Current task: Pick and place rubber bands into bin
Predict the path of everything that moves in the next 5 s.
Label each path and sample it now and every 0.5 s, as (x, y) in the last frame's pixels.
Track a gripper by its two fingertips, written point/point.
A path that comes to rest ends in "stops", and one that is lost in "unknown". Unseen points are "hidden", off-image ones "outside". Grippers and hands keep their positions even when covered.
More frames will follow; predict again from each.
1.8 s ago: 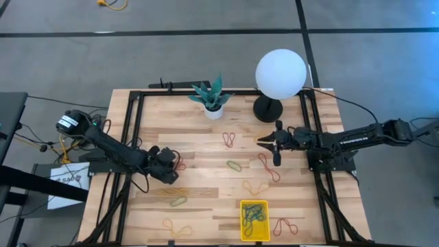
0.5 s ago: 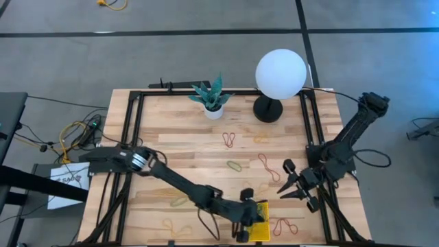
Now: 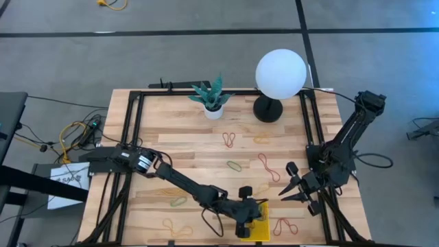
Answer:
red rubber band: (269, 167) (269, 167) (269, 167) (269, 167) (269, 167) (267, 173) (259, 198) (254, 216) stops
robot's left gripper: (260, 216)/(260, 217) (258, 206)/(258, 210) (228, 158)/(229, 163) (195, 144)/(197, 148) (197, 149)/(198, 153) (199, 148)/(201, 151) (199, 149)/(200, 153) (198, 149)/(199, 153) (198, 149)/(199, 153) (197, 147)/(199, 151) (197, 143)/(199, 146)
robot's right gripper: (281, 200)/(279, 196) (269, 172)/(269, 169) (270, 165)/(271, 163) (265, 167)/(266, 165) (266, 167)/(268, 165) (263, 171)/(263, 171) (261, 208)/(261, 208) (257, 221)/(257, 220) (252, 215)/(252, 211) (237, 169)/(237, 165) (232, 148)/(232, 144)

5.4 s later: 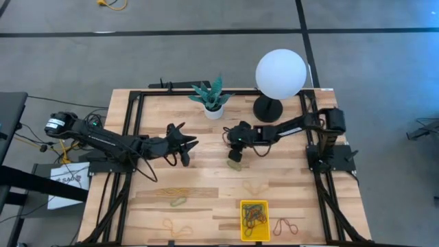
red rubber band: (228, 139) (228, 139) (228, 139) hidden hidden hidden (238, 175) (249, 204) (256, 225) (256, 228) (257, 230)
robot's left gripper: (197, 138)/(199, 141) (196, 138)/(198, 142) (196, 139)/(198, 142) (196, 139)/(198, 143) (196, 139)/(198, 143) (196, 139)/(198, 143) (195, 140)/(197, 143) (195, 140)/(197, 143) (196, 142)/(197, 145) (196, 147)/(197, 150) (196, 147)/(197, 150)
robot's right gripper: (229, 144)/(230, 141) (226, 148)/(227, 145) (226, 152)/(227, 148) (225, 154)/(226, 151) (226, 157)/(226, 153) (227, 156)/(227, 153) (227, 161)/(227, 161) (256, 211)/(256, 211) (258, 227)/(257, 226) (264, 231)/(263, 227) (294, 220)/(294, 218)

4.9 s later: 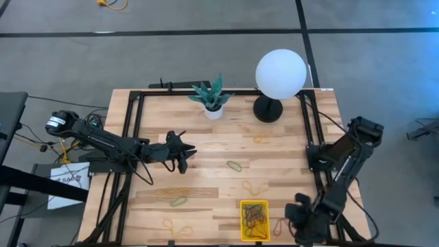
red rubber band: (285, 227) (285, 227) (285, 227) (285, 227) (282, 232) (260, 219) (252, 217) stops
robot's right gripper: (291, 226)/(291, 223) (289, 221)/(289, 218) (288, 223)/(288, 220) (285, 225)/(286, 223) (280, 232)/(280, 232) (256, 213)/(256, 213) (256, 217)/(255, 215) (263, 186)/(263, 183) (271, 141)/(271, 141) (259, 143)/(259, 140) (255, 142)/(256, 139)

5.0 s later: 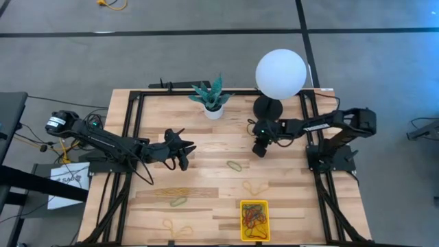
yellow rubber band: (262, 138) (261, 162) (260, 186) (257, 207) (254, 219) stops
robot's left gripper: (195, 143)/(196, 146) (195, 143)/(196, 146) (195, 143)/(196, 147) (195, 143)/(196, 146) (195, 143)/(196, 147) (195, 147)/(197, 150) (187, 177)/(187, 181) (175, 183)/(176, 186) (177, 190)/(177, 194) (182, 185)/(182, 187) (185, 181)/(185, 181)
robot's right gripper: (255, 142)/(256, 139) (253, 143)/(253, 142) (256, 179)/(256, 178) (259, 207)/(259, 207) (256, 220)/(256, 220) (256, 219)/(255, 215) (255, 208)/(253, 204) stops

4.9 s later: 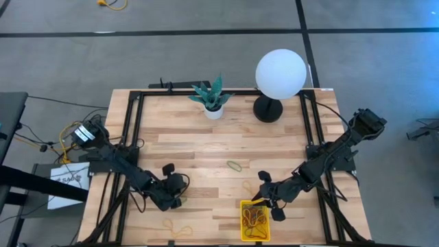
yellow rubber band: hidden hidden hidden hidden hidden hidden (250, 215) (254, 221) (258, 221) (257, 220) (256, 218)
robot's left gripper: (185, 182)/(185, 183) (187, 177)/(187, 177) (185, 171)/(187, 175) (189, 171)/(190, 172) (202, 170)/(202, 170) (235, 192)/(235, 192) (254, 211)/(254, 211) (255, 214)/(255, 214) (263, 215)/(263, 215) (260, 211)/(259, 217) (222, 214)/(221, 220)
robot's right gripper: (254, 205)/(252, 201) (254, 205)/(252, 201) (254, 205)/(252, 201) (254, 205)/(252, 201) (254, 206)/(253, 202) (268, 200)/(267, 196) (267, 188)/(268, 184) (264, 185)/(265, 182) stops

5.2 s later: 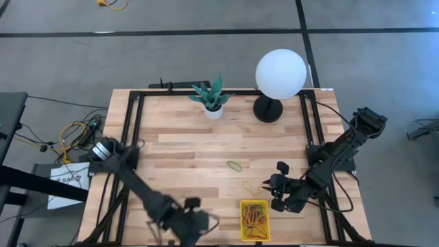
robot's left gripper: (204, 226)/(204, 232) (187, 232)/(188, 237) (185, 229)/(186, 234) (181, 225)/(183, 229) (183, 227)/(183, 228) (212, 204)/(212, 204) (246, 190)/(246, 190) (255, 213)/(255, 213) (253, 212)/(252, 213) (250, 200)/(249, 205) (229, 172)/(230, 177)
robot's right gripper: (262, 187)/(263, 183) (262, 187)/(263, 183) (260, 183)/(260, 180) (258, 181)/(259, 178) (258, 182)/(258, 179) (264, 194)/(264, 190) (268, 197)/(269, 194) (268, 189)/(269, 186) (268, 189)/(269, 186) (267, 188)/(268, 185) (262, 183)/(263, 180)

